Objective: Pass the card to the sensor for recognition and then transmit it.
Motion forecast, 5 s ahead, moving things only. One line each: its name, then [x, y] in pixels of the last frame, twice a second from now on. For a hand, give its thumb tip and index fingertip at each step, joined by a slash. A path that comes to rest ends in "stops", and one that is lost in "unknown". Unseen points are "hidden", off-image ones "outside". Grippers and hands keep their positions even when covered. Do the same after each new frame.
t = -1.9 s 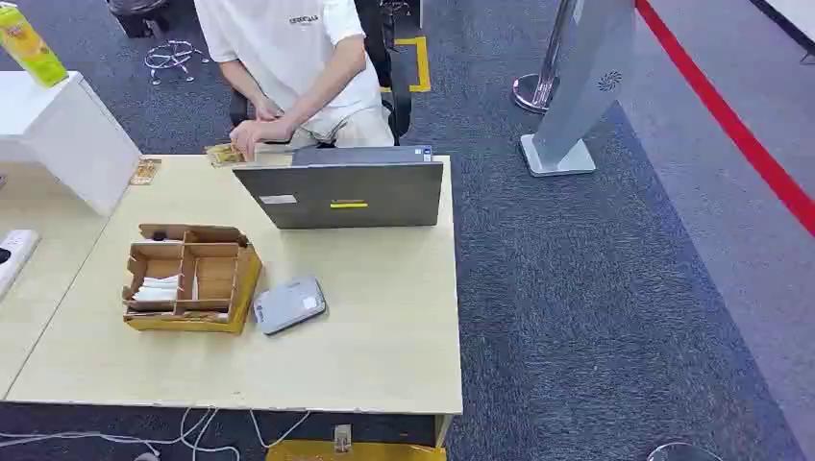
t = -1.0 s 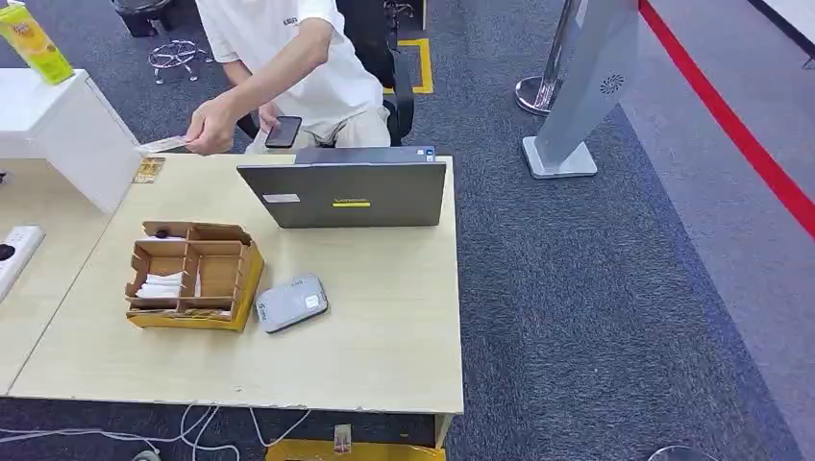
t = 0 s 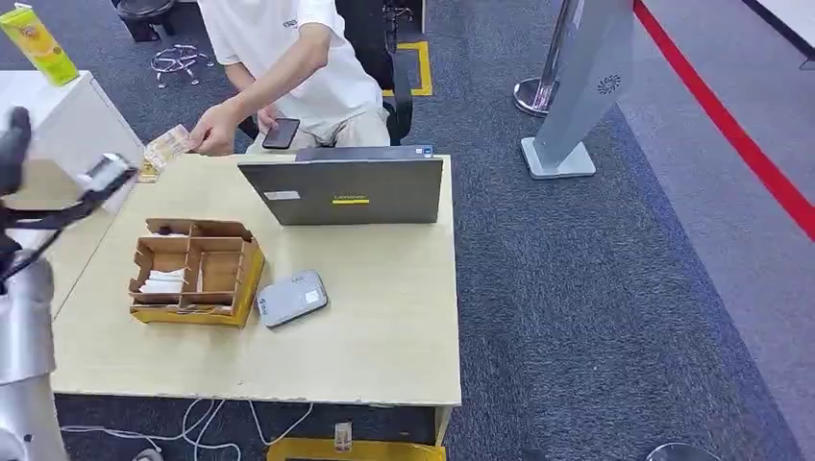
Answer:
yellow printed card: [168, 145] [125, 152] [82, 159] [65, 148] [64, 139] [84, 140] hidden [257, 229] [268, 247] [288, 273] [267, 232]
black smartphone: [281, 132] [277, 131] [272, 130] [271, 130] [272, 130] [274, 130] [268, 128] stops
grey robot hand: [20, 115]/[3, 102] [43, 141]/[14, 96] [65, 168]/[26, 90] [64, 157]/[52, 129] [66, 148]/[54, 127] [107, 156]/[97, 136] [201, 199]/[195, 179] [250, 231]/[247, 210] [265, 252]/[264, 232] [285, 280]/[287, 259] [263, 240]/[262, 219]
human hand on the left: [278, 126]/[270, 135] [273, 124]/[265, 134] [268, 123]/[261, 133] [267, 122]/[260, 132] [268, 123]/[261, 133] [269, 124]/[262, 133] [265, 124]/[257, 131] stops
human hand on the right: [190, 143]/[190, 150] [143, 148]/[146, 154] [97, 153]/[103, 157] [107, 135]/[110, 142] [233, 102]/[232, 113] [337, 135]/[349, 142] [337, 134]/[350, 142] [350, 139]/[360, 147] [357, 140]/[366, 149] [359, 140]/[368, 149] [323, 129]/[324, 137]

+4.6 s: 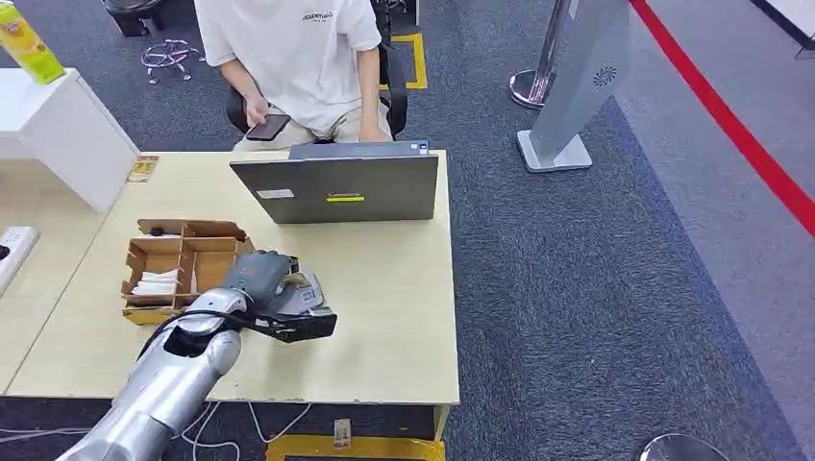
yellow printed card: [292, 279] [260, 220] [229, 161] [199, 128] [157, 105] [135, 96] [163, 118] hidden hidden hidden hidden
grey robot hand: [289, 287]/[292, 265] [256, 229]/[255, 208] [223, 171]/[218, 151] [194, 137]/[189, 120] [155, 114]/[149, 94] [137, 103]/[129, 81] [148, 131]/[132, 59] [158, 147]/[141, 60] [167, 212]/[153, 126] [176, 291]/[167, 208] [185, 370]/[181, 289]
human hand on the right: [359, 140]/[368, 149] [313, 126]/[313, 134] [268, 111]/[259, 119] [217, 127]/[202, 142] [186, 146]/[161, 153] [151, 144]/[138, 158] [162, 133]/[154, 122] [216, 161]/[213, 171] [263, 161]/[264, 176] [307, 151]/[311, 165] [350, 142]/[359, 153]

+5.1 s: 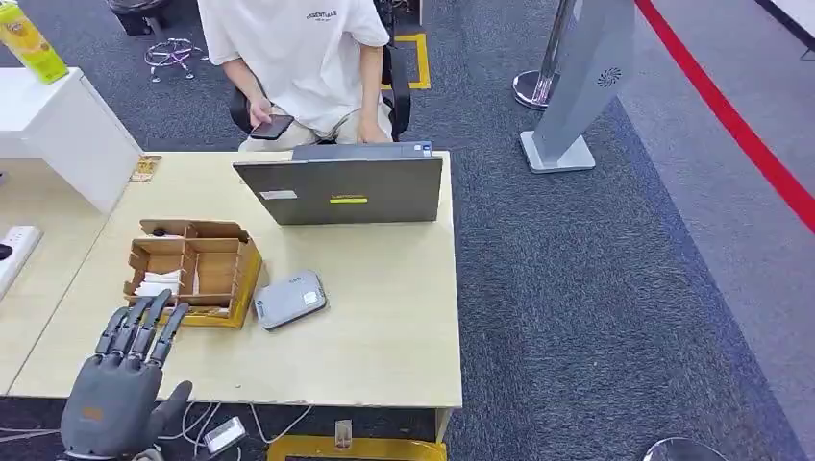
brown printed card: [205, 308] [205, 308] [205, 308] [205, 308] [205, 308] [205, 305] [205, 302] [209, 285] [212, 268] [213, 243] [202, 185]
grey robot hand: [187, 386]/[183, 306] [180, 355]/[176, 278] [179, 327]/[176, 254] [200, 319]/[198, 246] [207, 323]/[204, 255] [203, 315]/[201, 269] [199, 307]/[197, 283] [200, 290]/[198, 270] [202, 273]/[199, 256] [202, 248]/[197, 233] [191, 190]/[184, 167]
human hand on the right: [359, 140]/[368, 150] [360, 140]/[369, 150] [360, 140]/[369, 150] [360, 140]/[369, 150] [360, 140]/[369, 150] [360, 140]/[369, 150] [360, 140]/[369, 150] [356, 137]/[365, 147] [352, 134]/[360, 143] [338, 128]/[344, 138] [283, 113]/[281, 126]

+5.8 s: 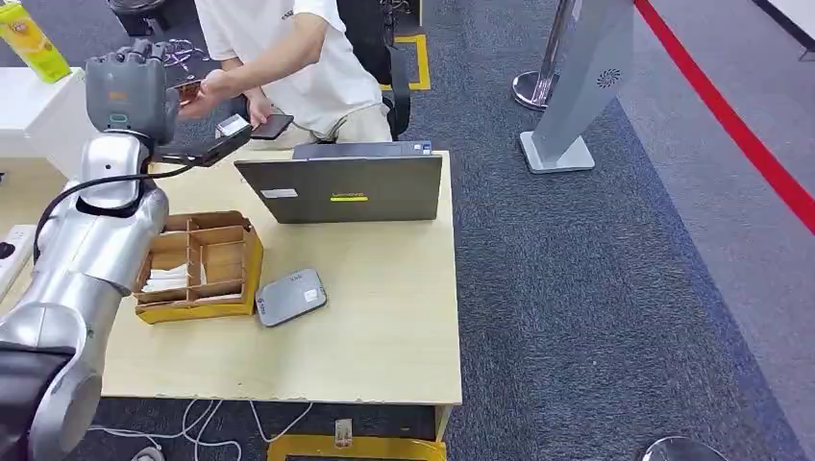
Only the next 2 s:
brown printed card: [185, 92] [209, 116] [220, 139] [210, 157] [197, 164]
grey robot hand: [173, 97]/[163, 61] [178, 109]/[166, 37] [190, 122]/[173, 32] outside outside
human hand on the right: [195, 88]/[180, 108] [215, 109]/[204, 126] [223, 129]/[218, 146] [208, 144]/[205, 169] [189, 155]/[190, 178]

